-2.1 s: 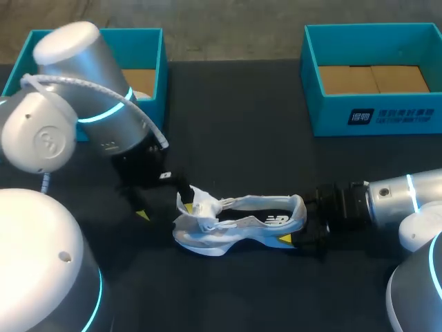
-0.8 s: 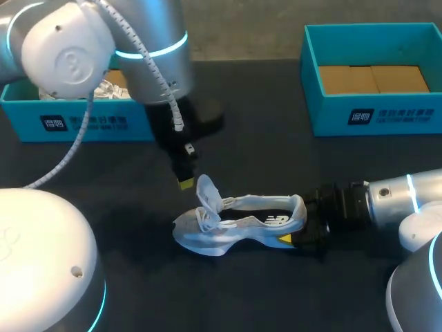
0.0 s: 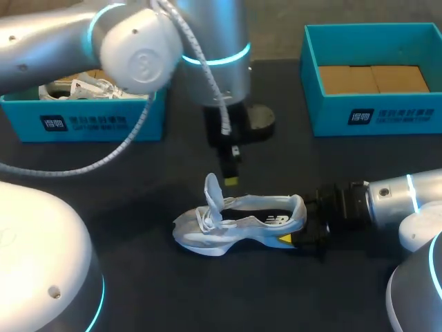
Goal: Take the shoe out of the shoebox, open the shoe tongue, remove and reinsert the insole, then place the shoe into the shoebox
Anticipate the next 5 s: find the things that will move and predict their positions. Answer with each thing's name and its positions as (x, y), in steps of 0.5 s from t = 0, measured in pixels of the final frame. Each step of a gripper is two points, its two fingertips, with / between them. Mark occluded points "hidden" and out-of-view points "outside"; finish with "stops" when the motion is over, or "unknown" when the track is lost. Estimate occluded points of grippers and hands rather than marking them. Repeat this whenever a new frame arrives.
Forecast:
robot's left gripper: (230, 183)/(231, 183) (243, 189)/(243, 189) (254, 206)/(254, 206) (258, 218)/(258, 218) (247, 225)/(247, 226) (246, 228)/(246, 229) (251, 232)/(252, 232) (250, 226)/(252, 238) (250, 221)/(253, 235) (250, 214)/(253, 228) (251, 216)/(252, 219)

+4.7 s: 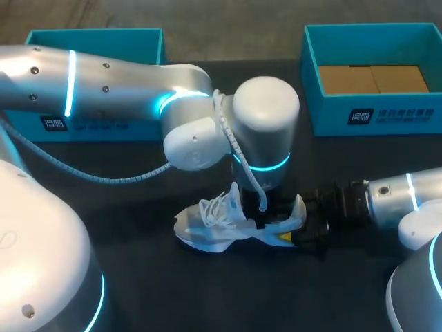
robot's left gripper: (250, 214)/(252, 225) (251, 216)/(252, 218) (246, 210)/(246, 213) (247, 213)/(247, 215) (251, 204)/(251, 216) (253, 200)/(252, 214) (261, 204)/(263, 221) (266, 208)/(270, 226) (272, 208)/(277, 225) (276, 205)/(282, 219) (275, 205)/(280, 218)

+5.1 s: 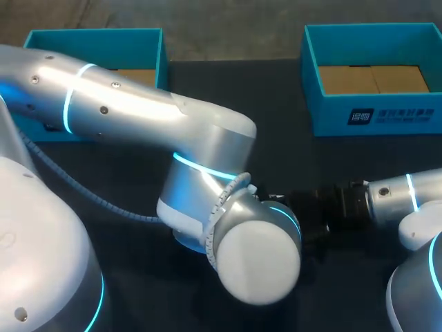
blue and black insole: hidden hidden hidden hidden (256, 213) (256, 214) (256, 213) (258, 211) (263, 207) (274, 196) (283, 175)
robot's left gripper: (275, 205)/(279, 216) (277, 207)/(278, 210) (287, 195)/(288, 197) (280, 193)/(288, 210) (273, 196)/(279, 212) (270, 198)/(275, 212) (271, 203)/(275, 214) (277, 204)/(278, 208) (284, 205)/(285, 207) (295, 189)/(296, 191) (310, 155)/(311, 157)

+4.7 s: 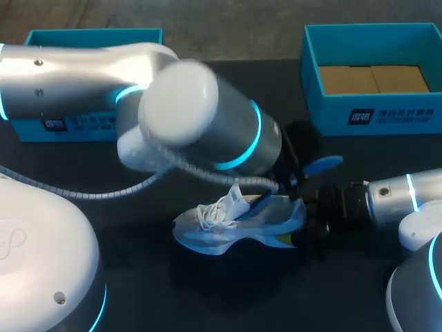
blue and black insole: (279, 190) (286, 166) (294, 142) (295, 138) (289, 135) (282, 128) (276, 121) (269, 114) (249, 121) (227, 130) (222, 132)
robot's left gripper: (302, 176)/(302, 178) (317, 142)/(317, 144) (316, 126)/(316, 127) (315, 120)/(315, 122) (306, 112)/(306, 113) (302, 107)/(302, 108) (285, 85)/(285, 86) (274, 86)/(273, 87) (252, 95)/(252, 95) (229, 103)/(229, 104) (218, 106)/(218, 107)

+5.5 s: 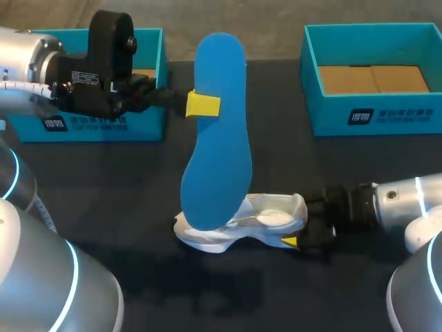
robot's right gripper: (283, 240)/(284, 208) (303, 233)/(304, 200) (312, 230)/(312, 197) (308, 231)/(307, 197) (297, 230)/(295, 195) (289, 227)/(288, 194) (287, 223)/(286, 190) (281, 210)/(278, 176) (271, 211)/(268, 178) (268, 215)/(266, 185) (268, 207)/(267, 200)

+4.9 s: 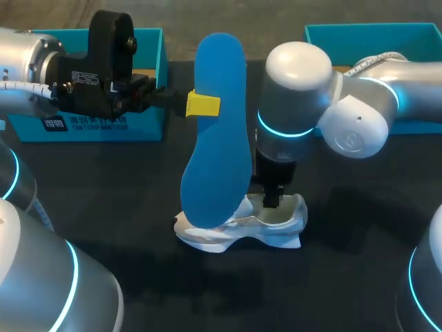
white sneaker: (240, 223) (241, 223) (245, 213) (250, 210) (250, 203) (258, 198) (266, 200) (270, 198) (271, 211) stops
robot's right gripper: (268, 209)/(267, 197) (269, 205)/(269, 204) (272, 197)/(272, 196) (282, 198)/(282, 197) (281, 194)/(282, 193) (288, 200)/(289, 199) (289, 205)/(291, 205) (289, 215)/(291, 215) (291, 228)/(292, 228) (287, 231)/(289, 231) (283, 232)/(295, 234)

